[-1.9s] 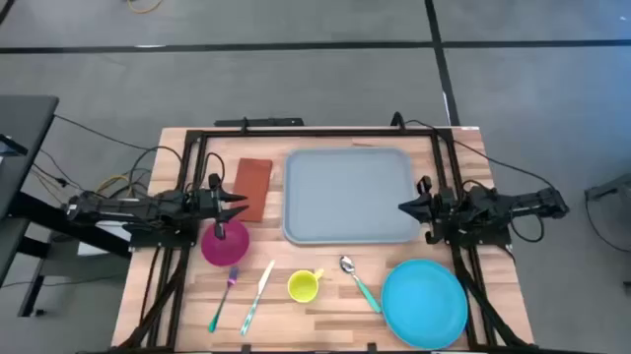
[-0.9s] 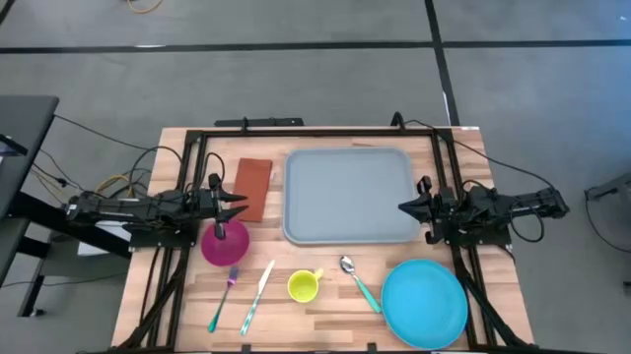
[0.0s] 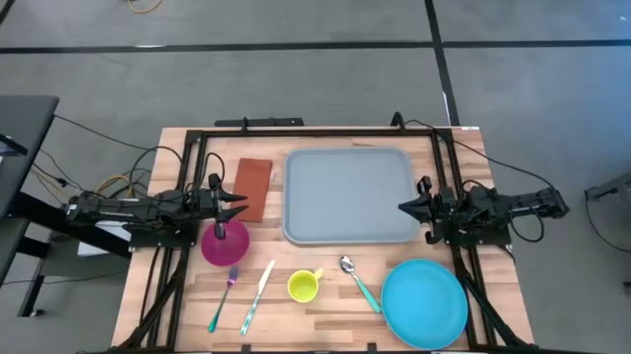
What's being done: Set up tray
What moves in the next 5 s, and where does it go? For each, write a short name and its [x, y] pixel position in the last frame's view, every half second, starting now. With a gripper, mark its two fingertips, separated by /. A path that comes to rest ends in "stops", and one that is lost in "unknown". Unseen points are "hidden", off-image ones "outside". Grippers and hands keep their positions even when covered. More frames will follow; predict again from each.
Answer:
robot's left gripper: [248, 199]/[249, 206] [248, 199]/[249, 206] [248, 199]/[249, 206] [248, 201]/[249, 207] [248, 198]/[249, 204] [247, 195]/[248, 201] [246, 182]/[247, 189] [261, 176]/[265, 183] [267, 182]/[271, 188] stops
robot's right gripper: [398, 207]/[398, 207] [398, 207]/[398, 207] [398, 207]/[398, 207] [398, 207]/[398, 207] [401, 203]/[401, 203] [406, 182]/[406, 182] [407, 186]/[407, 182] [383, 210]/[381, 200] [338, 261]/[335, 251] [320, 283]/[315, 270] [319, 276]/[314, 265]

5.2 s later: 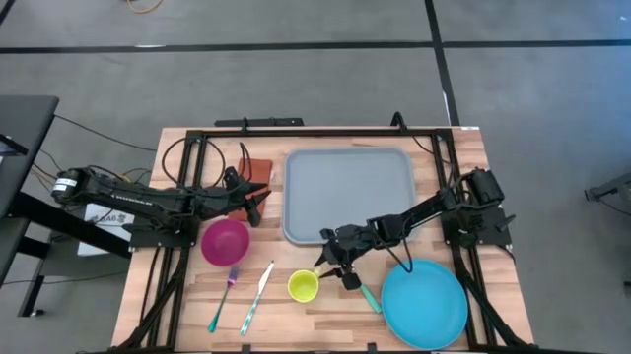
yellow mug: [304, 285] [305, 286] [303, 285] [298, 273] [311, 239] [363, 183] [383, 171] [398, 161] stops
robot's right gripper: [319, 277]/[315, 267] [321, 282]/[317, 274] [319, 279]/[317, 275] [314, 274]/[313, 271] [325, 243]/[325, 240] [382, 183]/[384, 181] [397, 173]/[400, 171] [404, 170]/[407, 169] [399, 170]/[406, 167] [399, 172]/[408, 167] [396, 169]/[406, 162]

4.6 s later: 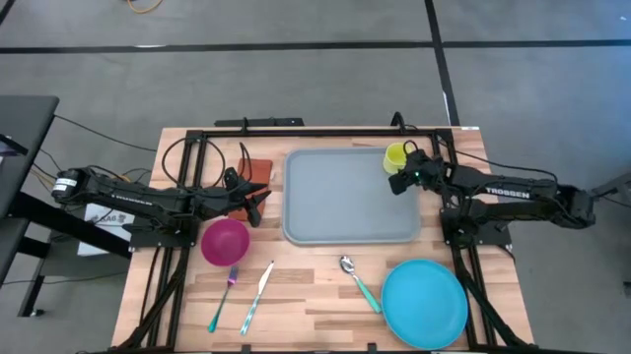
blue plate: [424, 304] [424, 304] [424, 304] [424, 304] [424, 304] [424, 303] [423, 303] [413, 300] [389, 292] [369, 272] [351, 243]
robot's right gripper: [398, 170]/[408, 165] [397, 174]/[407, 166] [404, 238]/[409, 227] [417, 274]/[418, 260] [415, 267]/[414, 254] [402, 268]/[400, 254] [405, 273]/[402, 260] [402, 270]/[401, 266] [397, 264]/[397, 264] [362, 223]/[362, 223] [352, 181]/[353, 181]

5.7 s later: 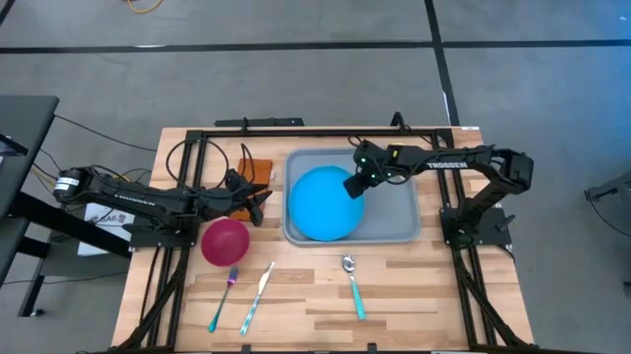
magenta bowl: [225, 242] [225, 242] [225, 242] [225, 242] [225, 242] [225, 242] [225, 242] [225, 242] [225, 247] [242, 246] [278, 232]
robot's left gripper: [269, 185]/[273, 190] [269, 185]/[273, 191] [270, 188]/[273, 193] [274, 198]/[275, 206] [257, 210]/[258, 217] [255, 219]/[256, 227] [235, 214]/[235, 225] [234, 215]/[234, 226] [232, 224]/[231, 232] [244, 222]/[244, 222] [304, 200]/[304, 200]
robot's right gripper: [354, 185]/[356, 184] [351, 186]/[355, 182] [328, 200]/[332, 193] [325, 215]/[328, 206] [325, 211]/[328, 203] [341, 214]/[343, 206] [368, 216]/[371, 207] [379, 229]/[382, 219] [386, 222]/[390, 213] [401, 220]/[406, 212] [400, 220]/[405, 212]

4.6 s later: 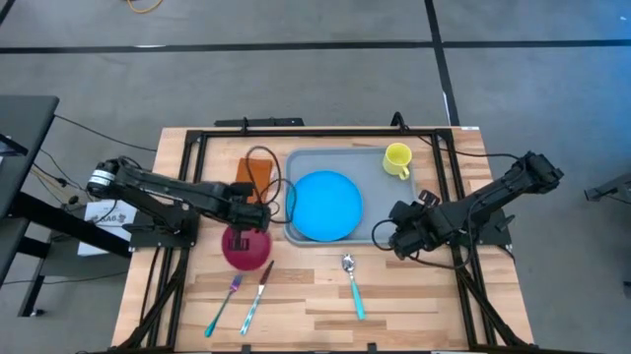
magenta bowl: [246, 246] [285, 229] [324, 211] [323, 208] [320, 203] stops
robot's left gripper: [251, 219]/[251, 219] [312, 202]/[312, 202] [319, 197]/[319, 197] [314, 193]/[314, 194] [312, 183]/[314, 187] [320, 179]/[321, 182] [323, 177]/[325, 181] [326, 177]/[327, 181] [303, 185]/[304, 189] [279, 185]/[281, 190] [242, 203]/[244, 207]
robot's right gripper: [401, 221]/[406, 213] [400, 221]/[405, 212] [401, 222]/[405, 214] [401, 221]/[406, 213] [401, 221]/[405, 213] [401, 221]/[405, 213] [401, 221]/[405, 213] [401, 222]/[405, 214] [401, 222]/[405, 214] [402, 230]/[407, 221] [403, 235]/[407, 227]

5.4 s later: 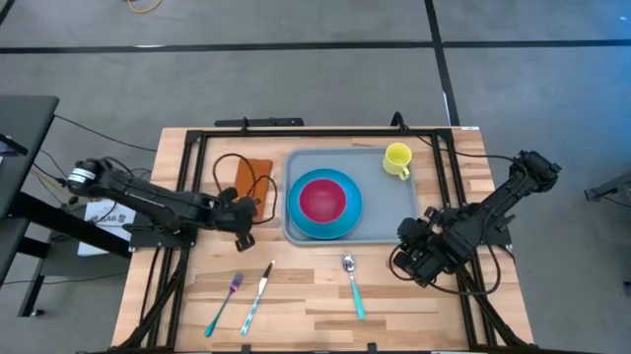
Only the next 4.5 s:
folded orange napkin: [251, 190] [251, 190] [251, 190] [251, 190] [252, 190] [254, 197] [260, 206] [263, 226] [267, 242] [270, 251]
robot's left gripper: [254, 217]/[256, 221] [260, 218]/[262, 227] [257, 214]/[261, 224] [253, 209]/[258, 218] [256, 214]/[257, 214] [265, 215]/[266, 215] [264, 209]/[265, 210] [266, 225]/[266, 225] [263, 238]/[263, 238] [267, 248]/[267, 249]
robot's right gripper: [400, 237]/[405, 229] [386, 246]/[390, 238] [379, 241]/[383, 232] [375, 240]/[380, 232] [360, 234]/[365, 226] [358, 221]/[362, 213] [342, 226]/[343, 216] [329, 228]/[329, 218] [313, 245]/[312, 234] [287, 247]/[285, 233]

